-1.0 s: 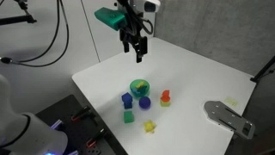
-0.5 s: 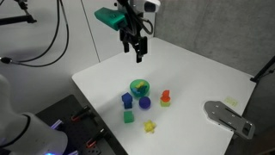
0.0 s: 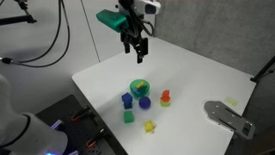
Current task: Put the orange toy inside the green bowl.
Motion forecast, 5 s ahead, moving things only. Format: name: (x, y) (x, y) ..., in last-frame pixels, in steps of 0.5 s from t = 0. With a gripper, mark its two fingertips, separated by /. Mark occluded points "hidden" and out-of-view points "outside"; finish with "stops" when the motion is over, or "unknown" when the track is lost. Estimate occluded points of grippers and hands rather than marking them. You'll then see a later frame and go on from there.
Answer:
orange toy: (165, 96) (165, 96) (165, 96) (165, 96) (165, 96) (165, 96) (165, 96) (165, 96) (163, 88) (157, 81) (145, 81)
gripper: (139, 63)/(128, 54) (143, 66)/(132, 58) (151, 73)/(142, 65) (161, 79)/(153, 70) (168, 86)/(161, 78) (171, 94)/(165, 85) (170, 97)/(165, 90) (167, 95)/(165, 92) (166, 86)/(165, 85) (160, 78)/(158, 78) (147, 77)/(145, 76)

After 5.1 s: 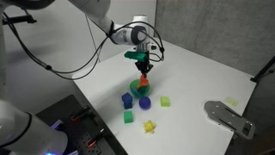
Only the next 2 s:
orange toy: (144, 81) (140, 85) (143, 90) stops
gripper: (145, 77)/(144, 77) (141, 81)/(140, 80) (144, 80)/(137, 78) (145, 70)/(134, 67) (143, 59)/(130, 53)

